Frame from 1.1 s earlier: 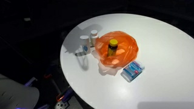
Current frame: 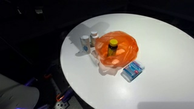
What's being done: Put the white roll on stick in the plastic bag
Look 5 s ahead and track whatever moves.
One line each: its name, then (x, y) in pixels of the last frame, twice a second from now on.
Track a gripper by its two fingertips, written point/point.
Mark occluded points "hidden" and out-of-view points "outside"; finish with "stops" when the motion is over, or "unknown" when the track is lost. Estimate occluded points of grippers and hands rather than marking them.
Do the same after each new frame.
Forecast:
white deodorant stick: (85, 45) (85, 45) (85, 45) (85, 45) (85, 45) (85, 45) (85, 45) (87, 41) (91, 40) (97, 39) (101, 38)
black robot gripper: (42, 19)/(39, 17) (66, 22)/(64, 19) (76, 25)/(73, 22) (81, 29)/(79, 26) (86, 36)/(83, 31) (88, 41)/(84, 36) (87, 41)/(84, 37) (88, 36)/(85, 32) (93, 35)/(90, 30) (100, 34)/(96, 29) (104, 33)/(100, 28)

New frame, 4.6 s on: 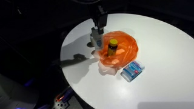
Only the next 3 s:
white deodorant stick: (98, 39) (102, 38) (105, 38) (106, 42) (107, 44) stops
black robot gripper: (101, 34)/(97, 29) (105, 32)/(101, 28) (108, 33)/(104, 29) (109, 36)/(104, 32) (107, 37)/(99, 31) (98, 33)/(91, 27) (89, 30)/(86, 26)

